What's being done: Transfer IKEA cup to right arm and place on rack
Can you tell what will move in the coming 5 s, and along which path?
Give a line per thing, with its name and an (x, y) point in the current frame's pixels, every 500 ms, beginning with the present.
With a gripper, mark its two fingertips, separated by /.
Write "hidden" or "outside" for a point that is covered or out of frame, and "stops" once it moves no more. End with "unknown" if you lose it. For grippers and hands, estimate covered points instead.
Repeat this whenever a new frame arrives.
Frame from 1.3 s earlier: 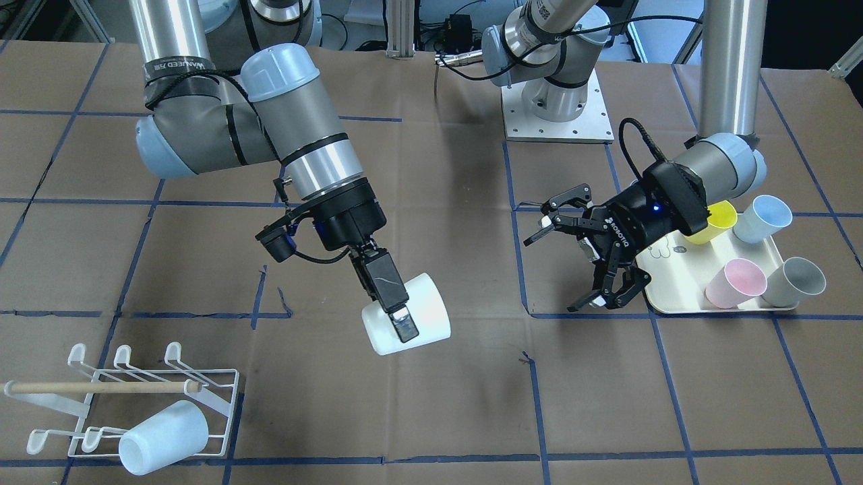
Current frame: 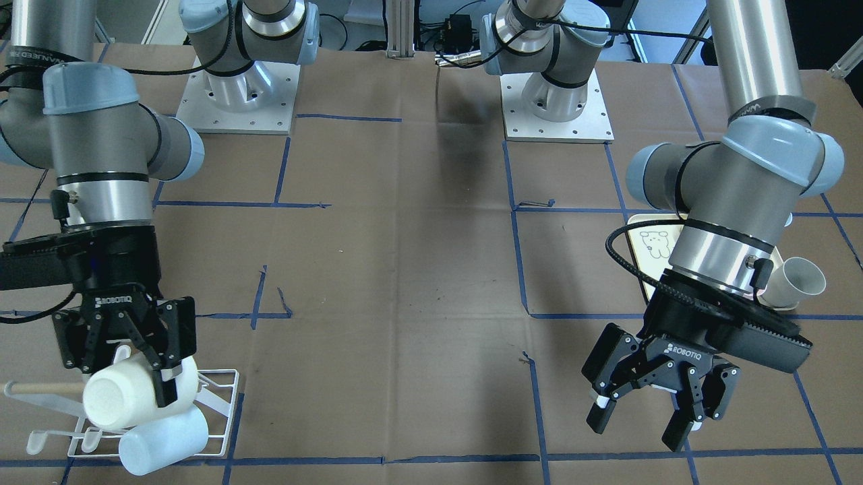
white cup: (139, 389) (86, 406) (33, 423) (6, 435) (14, 441) (22, 446) (37, 445) (51, 445) (62, 445) stops
robot's left gripper: (667, 447)/(598, 430) (652, 366)/(586, 363) (618, 267)/(553, 268) (629, 249)/(565, 251) (647, 245)/(586, 251) (626, 242)/(563, 244) (624, 239)/(561, 241) (624, 238)/(561, 241) stops
robot's right gripper: (169, 402)/(115, 405) (53, 424)/outside outside outside (9, 473)/outside (31, 465)/outside (48, 456)/outside (38, 455)/outside (5, 427)/outside (68, 357)/outside (128, 279)/(47, 281)

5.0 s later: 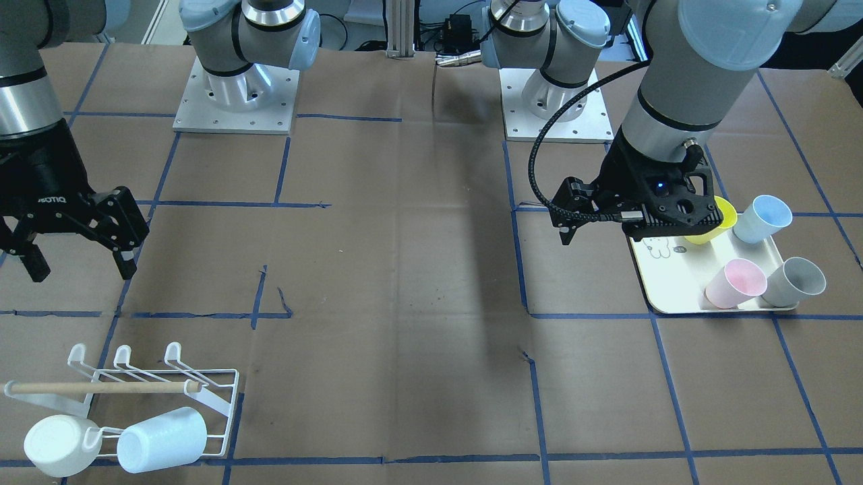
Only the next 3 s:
robot's right gripper: (129, 276)/(48, 279) (218, 201)/(148, 197) (259, 179)/(190, 175) stops

